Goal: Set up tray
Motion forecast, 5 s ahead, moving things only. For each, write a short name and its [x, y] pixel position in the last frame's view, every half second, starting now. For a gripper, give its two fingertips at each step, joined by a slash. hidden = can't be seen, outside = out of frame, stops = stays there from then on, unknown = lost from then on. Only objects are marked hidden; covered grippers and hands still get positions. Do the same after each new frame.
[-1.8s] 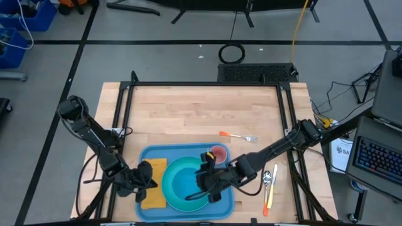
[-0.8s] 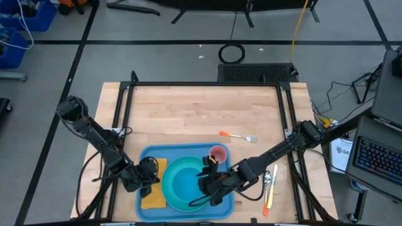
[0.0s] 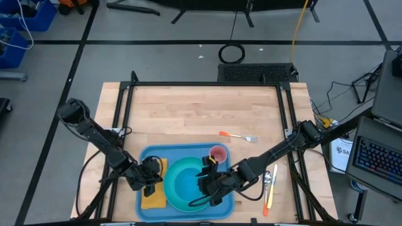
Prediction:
robot's left gripper: [162, 179]/[162, 180] [164, 181]/[164, 182] [166, 180]/[167, 181] [167, 183]/[167, 184] [167, 182]/[167, 183] [168, 180]/[168, 181] [168, 179]/[168, 180] [169, 179]/[169, 180] stops
robot's right gripper: [197, 183]/[196, 176] [197, 184]/[196, 177] [195, 184]/[194, 177] [191, 187]/[191, 186] [186, 189]/[186, 189] [184, 190]/[184, 190] [181, 191]/[181, 191] [180, 189]/[180, 189] stops

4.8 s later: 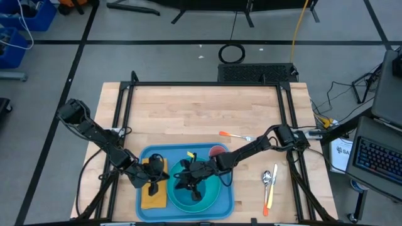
robot's left gripper: [170, 177]/[170, 178] [171, 176]/[171, 177] [174, 177]/[173, 178] [176, 152]/[176, 153] [192, 131]/[192, 138] [211, 121]/[211, 133] [226, 122]/[225, 133] [233, 129]/[232, 139] [232, 135]/[231, 140] [216, 145]/[216, 145] [197, 151]/[197, 151]
robot's right gripper: [175, 188]/[175, 188] [183, 183]/[183, 183] [200, 180]/[200, 180] [215, 186]/[215, 186] [228, 185]/[228, 185] [233, 188]/[233, 188] [246, 174]/[246, 174] [247, 175]/[247, 175] [246, 172]/[246, 172] [244, 167]/[245, 166] [229, 163]/[232, 155]

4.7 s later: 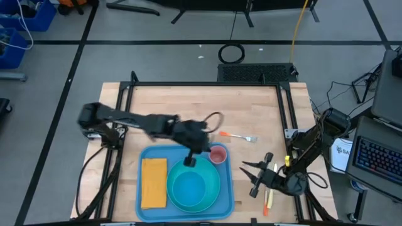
orange-handled fork: [239, 136] [239, 136] [239, 136] [239, 136] [239, 136] [239, 136] [239, 136] [238, 134] [238, 133] [238, 125] [235, 123]
robot's left gripper: [211, 150]/[210, 150] [190, 152]/[190, 152] [182, 150]/[182, 150] [181, 148]/[181, 148] stops
robot's right gripper: [240, 167]/[242, 162] [228, 151]/[230, 144] [235, 140]/[237, 135] [238, 139]/[240, 133] [239, 140]/[241, 135] [239, 140]/[240, 135] [238, 138]/[240, 134] [239, 137]/[239, 135] [239, 134]/[239, 134] [238, 127]/[238, 127] [236, 124]/[236, 124]

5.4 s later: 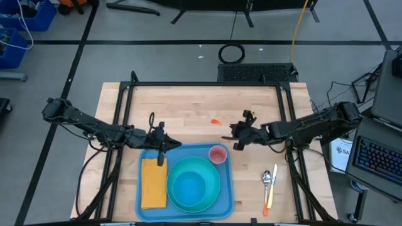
orange-handled fork: [230, 126] [222, 136] [216, 137] [210, 139] [207, 141] [207, 140] [206, 140] [206, 141] [205, 142] stops
robot's left gripper: [182, 143]/[182, 144] [182, 142]/[182, 143] [183, 142]/[183, 145] [186, 142]/[187, 149] [188, 141]/[189, 148] [188, 142]/[189, 149] [188, 142]/[189, 149] [191, 145]/[191, 152] [191, 145]/[192, 151] [190, 146]/[190, 146] [190, 146]/[190, 146]
robot's right gripper: [230, 125]/[230, 125] [222, 135]/[222, 135] [216, 136]/[216, 136] [212, 137]/[212, 137] [209, 139]/[209, 139] [210, 137]/[210, 137] [209, 138]/[209, 138] [209, 138]/[209, 138] [207, 140]/[207, 140] stops

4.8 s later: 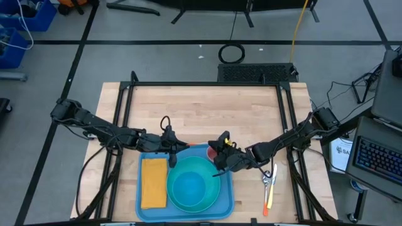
orange-handled fork: [205, 144] [205, 144] [205, 138] [201, 129] [190, 132] [178, 142] [174, 150] [174, 153] stops
robot's left gripper: [190, 146]/[190, 146] [192, 146]/[192, 146] [190, 141]/[190, 141] [185, 135]/[185, 135] [176, 141]/[176, 141] [158, 152]/[158, 152] [156, 162]/[156, 163] [155, 163]/[155, 163] [157, 160]/[158, 160] stops
robot's right gripper: [207, 142]/[207, 142] [206, 141]/[207, 137] [211, 136]/[213, 130] [217, 126]/[220, 121] [226, 111]/[231, 107] [214, 112]/[219, 107] [201, 133]/[204, 126] [198, 152]/[198, 142] [194, 152]/[194, 141] [194, 152]/[194, 144] [194, 148]/[194, 148]

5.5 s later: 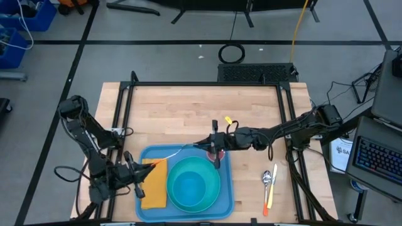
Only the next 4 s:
orange-handled fork: [173, 155] [177, 168] [176, 176] [168, 176] [160, 176] [156, 177] [156, 178] stops
robot's left gripper: [155, 164]/[155, 166] [145, 175]/[146, 178] [143, 169]/[143, 172] [140, 161]/[140, 164] [135, 155]/[135, 158] stops
robot's right gripper: [193, 147]/[193, 147] [194, 152]/[194, 152] [193, 162]/[193, 162] [179, 160]/[179, 160] [168, 156]/[168, 156] [158, 151]/[158, 151] [157, 155]/[157, 155] [159, 160]/[159, 160] [158, 162]/[158, 162]

